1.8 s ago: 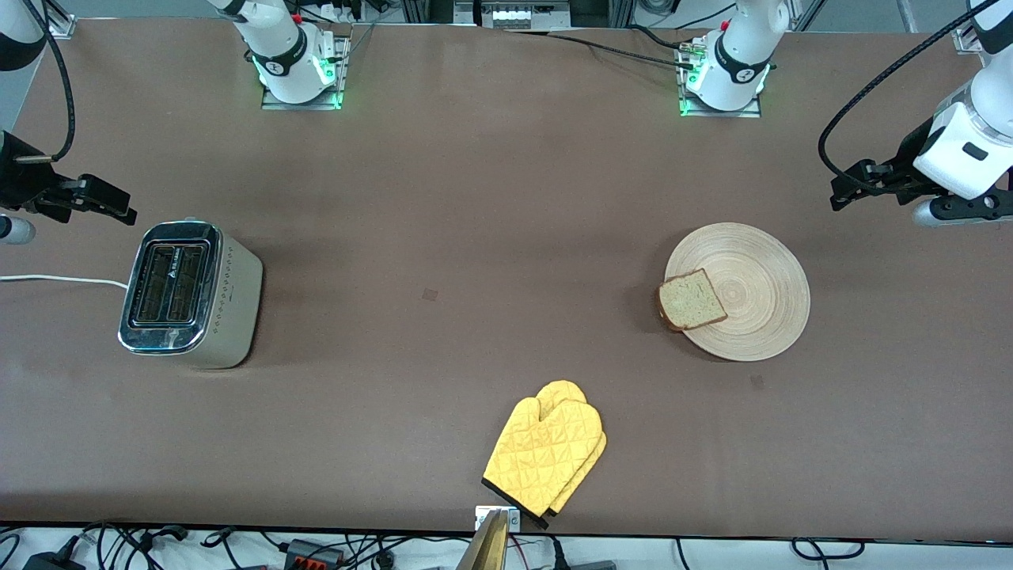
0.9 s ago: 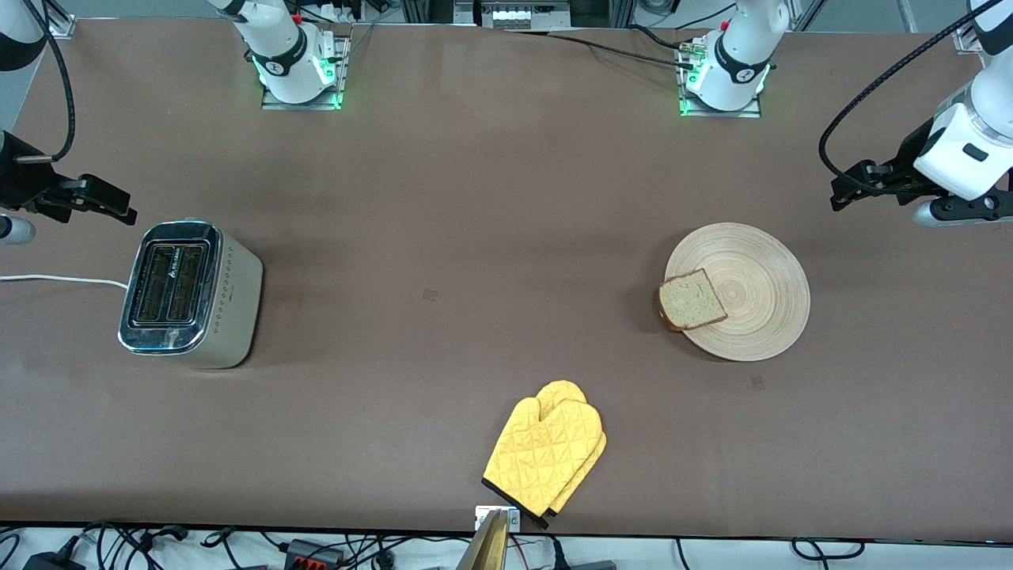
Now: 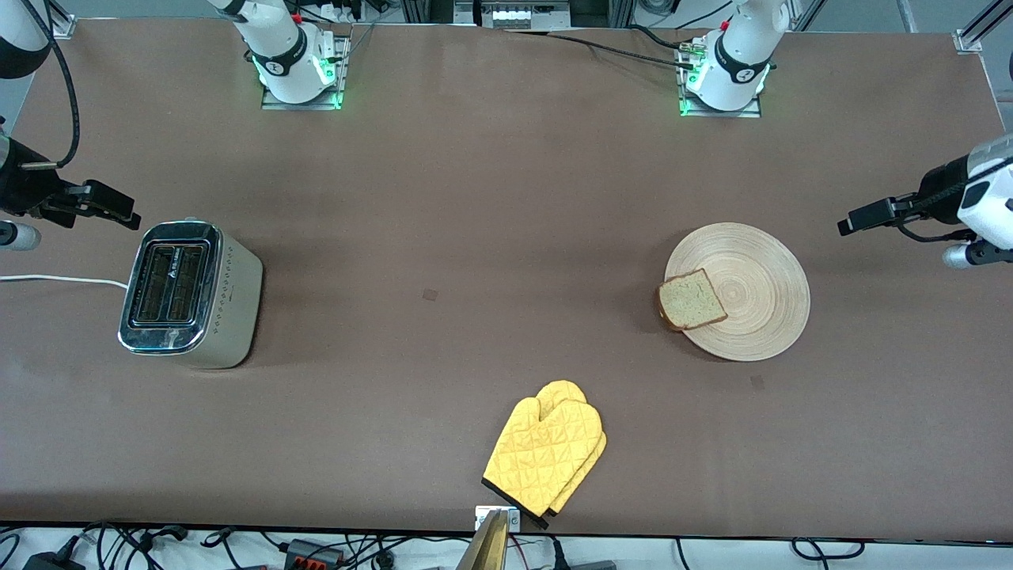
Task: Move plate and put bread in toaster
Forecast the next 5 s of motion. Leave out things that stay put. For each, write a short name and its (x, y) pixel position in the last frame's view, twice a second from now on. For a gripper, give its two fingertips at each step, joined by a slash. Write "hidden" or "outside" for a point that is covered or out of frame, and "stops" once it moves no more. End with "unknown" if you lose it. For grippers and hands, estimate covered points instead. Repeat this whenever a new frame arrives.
round wooden plate: (738, 291) (738, 291) (738, 291) (738, 291) (738, 291) (738, 291) (738, 291) (738, 291) (736, 291) (703, 297) (631, 295)
slice of bread: (692, 301) (692, 301) (692, 301) (692, 301) (692, 301) (692, 301) (692, 301) (692, 301) (689, 303) (656, 309) (582, 305)
robot's left gripper: (841, 230)/(888, 222) (864, 229)/(895, 226) (862, 236)/(884, 237) (838, 258)/(846, 259) (824, 269)/(832, 269) (807, 272)/(815, 274) (788, 281)/(797, 284) (782, 282)/(788, 285) (782, 283)/(785, 284) (768, 284)/(768, 284) (682, 289)/(682, 289)
robot's right gripper: (75, 223)/(135, 225) (84, 242)/(142, 244) (91, 245)/(150, 246) (146, 249)/(201, 244) (187, 251)/(240, 242) (214, 252)/(265, 241) (224, 256)/(274, 246) (223, 258)/(273, 247) (222, 260)/(273, 249) (226, 260)/(277, 249) (259, 261)/(312, 253)

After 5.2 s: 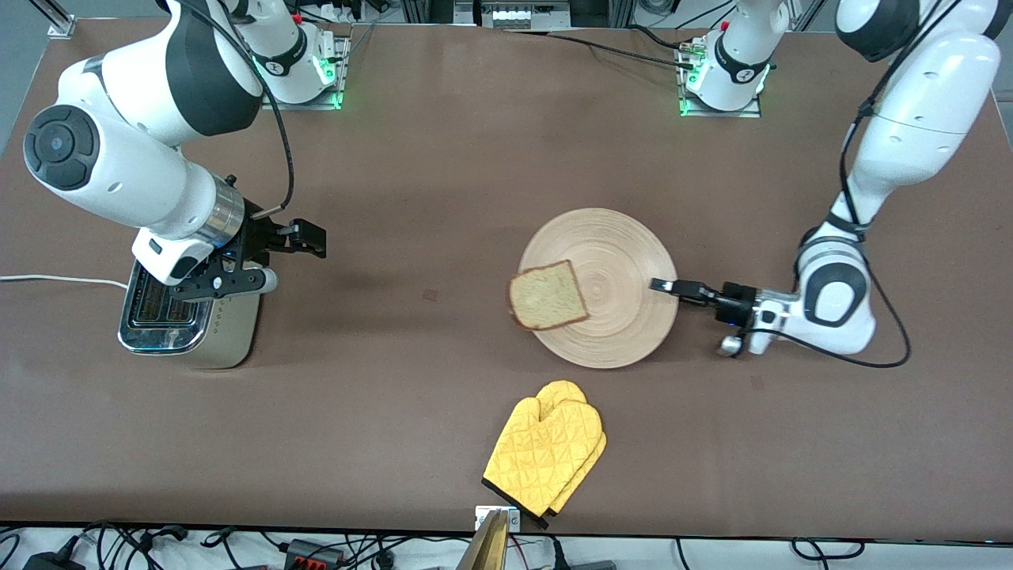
round wooden plate: (598, 288) (542, 280) (517, 280) (492, 280) (481, 281) (486, 283) (499, 287) stops
slice of bread: (548, 296) (491, 286) (466, 285) (440, 284) (431, 283) (437, 283) (451, 282) stops
robot's left gripper: (653, 284)/(653, 285) (574, 272)/(575, 273) (549, 277)/(550, 278) (530, 278)/(531, 279) (528, 281)/(532, 283) (547, 298)/(554, 302) (616, 327)/(623, 333) (666, 325)/(674, 334) (737, 312)/(750, 321) (797, 288)/(830, 298) (835, 249)/(887, 253)
robot's right gripper: (267, 260)/(319, 253) (272, 268)/(322, 263) (274, 270)/(324, 266) (284, 276)/(333, 273) (291, 277)/(338, 274) (320, 279)/(363, 279) (354, 291)/(392, 294) (381, 291)/(417, 293) (394, 287)/(425, 288) (403, 284)/(431, 287) (412, 282)/(433, 284)

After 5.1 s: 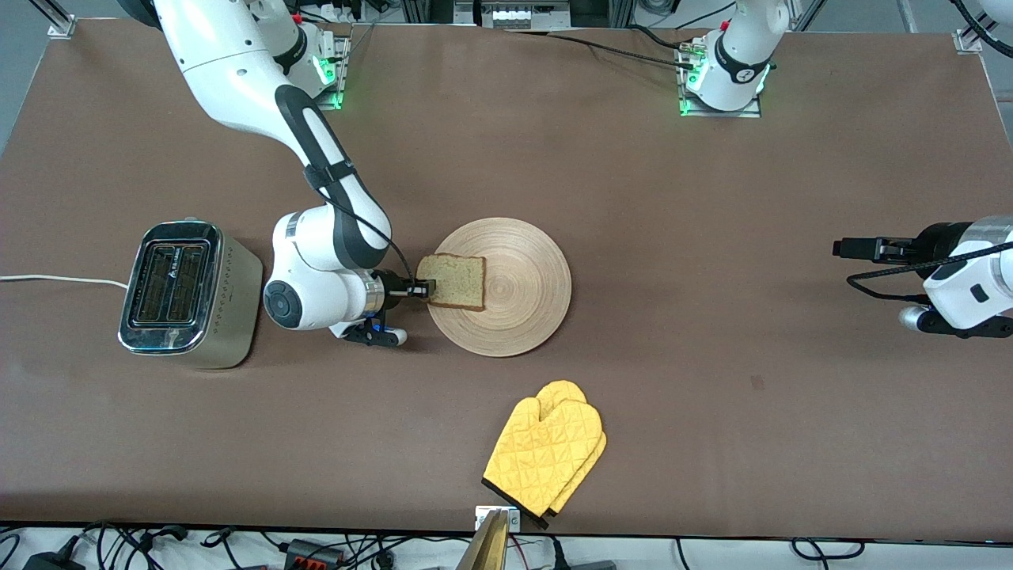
slice of bread: (451, 282) (453, 285) (405, 284) (279, 266) (186, 256) (157, 264) (157, 273) (168, 276) stops
robot's left gripper: (835, 248)/(888, 252) (808, 246)/(871, 250) (834, 238)/(904, 240) (847, 238)/(909, 236) (838, 223)/(900, 221) (841, 224)/(903, 222) (842, 225)/(903, 222) (842, 225)/(903, 222) (829, 221)/(891, 220) (840, 222)/(902, 219) (843, 223)/(905, 219)
robot's right gripper: (414, 282)/(431, 284) (423, 285)/(427, 286) (379, 278)/(383, 278) (248, 261)/(252, 262) (153, 246)/(158, 246) (107, 251)/(113, 251) (119, 267)/(125, 267) (142, 266)/(148, 266) (149, 270)/(155, 270) (139, 272)/(171, 276) (89, 280)/(154, 288)

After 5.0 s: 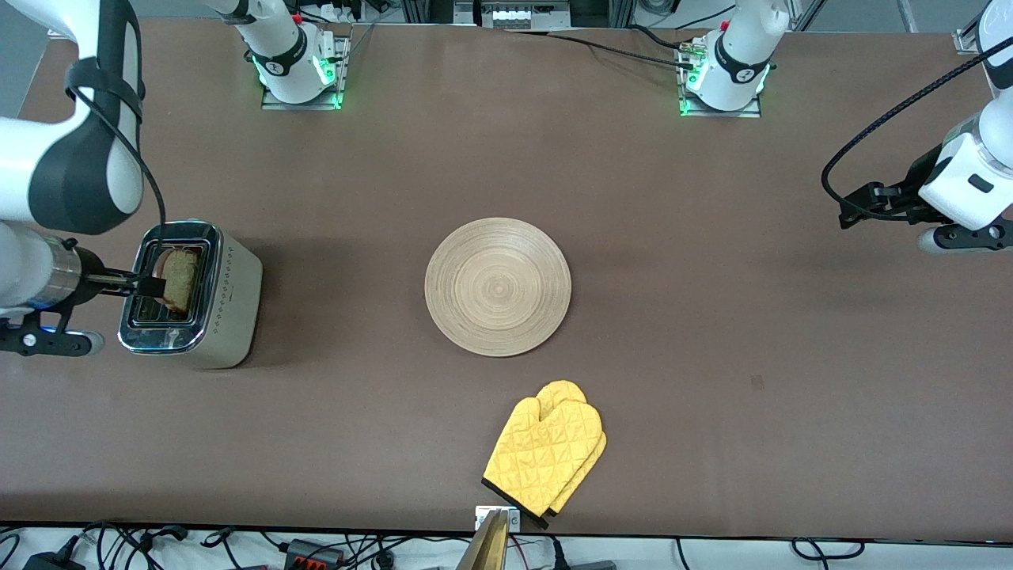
robot's right gripper: (91, 280)/(156, 288) (117, 285)/(175, 291) (122, 284)/(178, 289) (66, 288)/(122, 295) (44, 280)/(104, 285) (32, 272)/(92, 278) (51, 232)/(111, 237) (57, 220)/(117, 222) (61, 209)/(121, 211) stops

